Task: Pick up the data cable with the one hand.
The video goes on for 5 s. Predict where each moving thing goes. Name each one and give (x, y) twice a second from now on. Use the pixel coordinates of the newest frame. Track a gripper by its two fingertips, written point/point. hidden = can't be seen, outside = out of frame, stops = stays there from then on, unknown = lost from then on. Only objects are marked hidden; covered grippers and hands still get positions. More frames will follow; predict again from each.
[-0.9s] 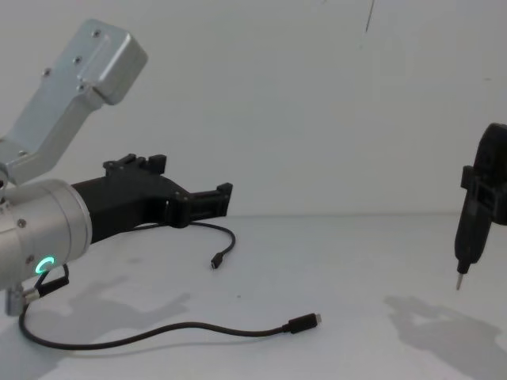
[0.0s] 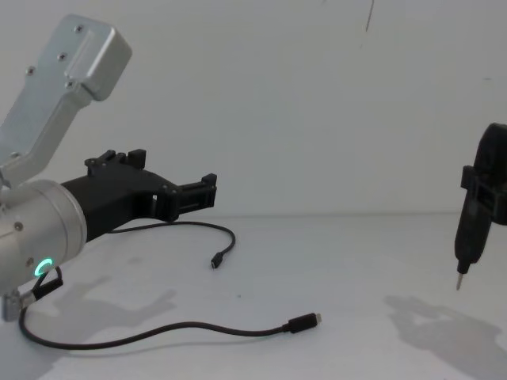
left gripper: (212, 180)/(139, 157) (212, 183)/(141, 159) (217, 196)/(150, 169) (215, 218)/(158, 184) (190, 252)/(152, 211) (157, 278)/(138, 235) (158, 286)/(147, 237) (172, 307)/(161, 256) (194, 309)/(176, 268) (203, 324)/(185, 283) (211, 335)/(196, 293)

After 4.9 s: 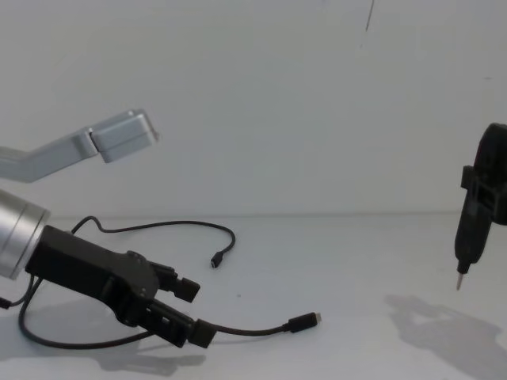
black data cable: (151, 289) (151, 289) (150, 288) (149, 287) (150, 286) (169, 271) (189, 254) (200, 243) stops
black voltage tester pen: (481, 198) (481, 198) (481, 198) (481, 198) (481, 198) (473, 174) (459, 143) (455, 80) (446, 58) (439, 69) (433, 72)
left gripper: (209, 336)/(194, 292) (218, 333)/(204, 298) (212, 321)/(208, 304) (209, 314)/(211, 308) (212, 312)/(213, 307) (239, 278)/(239, 273) (257, 234)/(256, 228) (264, 210)/(262, 204) (265, 204)/(264, 199) stops
right gripper: (467, 177)/(479, 174) (467, 177)/(479, 174) (467, 177)/(479, 174) (467, 177)/(479, 174) (467, 177)/(479, 174) (458, 154)/(471, 151) (445, 123)/(459, 121) (444, 59)/(459, 59) (440, 30)/(452, 34) (430, 44)/(441, 48) (425, 47)/(435, 51)

